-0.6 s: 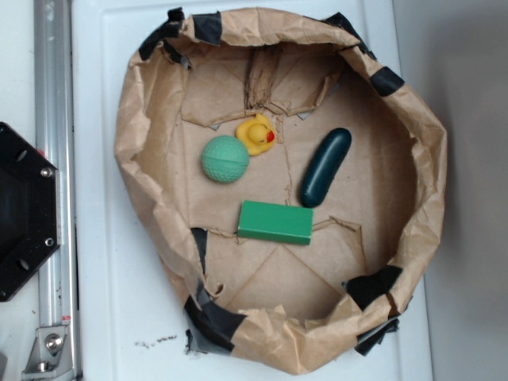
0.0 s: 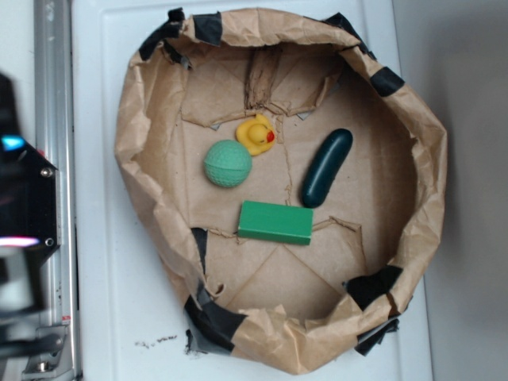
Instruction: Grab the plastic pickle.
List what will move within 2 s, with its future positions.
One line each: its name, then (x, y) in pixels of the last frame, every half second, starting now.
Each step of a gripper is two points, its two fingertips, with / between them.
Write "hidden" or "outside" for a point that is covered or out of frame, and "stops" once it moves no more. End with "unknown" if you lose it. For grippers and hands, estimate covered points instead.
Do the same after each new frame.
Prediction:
dark green plastic pickle: (326, 167) (326, 167) (326, 167) hidden (294, 169)
black robot gripper: outside (204, 115)/(200, 190) (306, 122)/(302, 185) (331, 137)/(327, 189) (310, 137)/(305, 177)

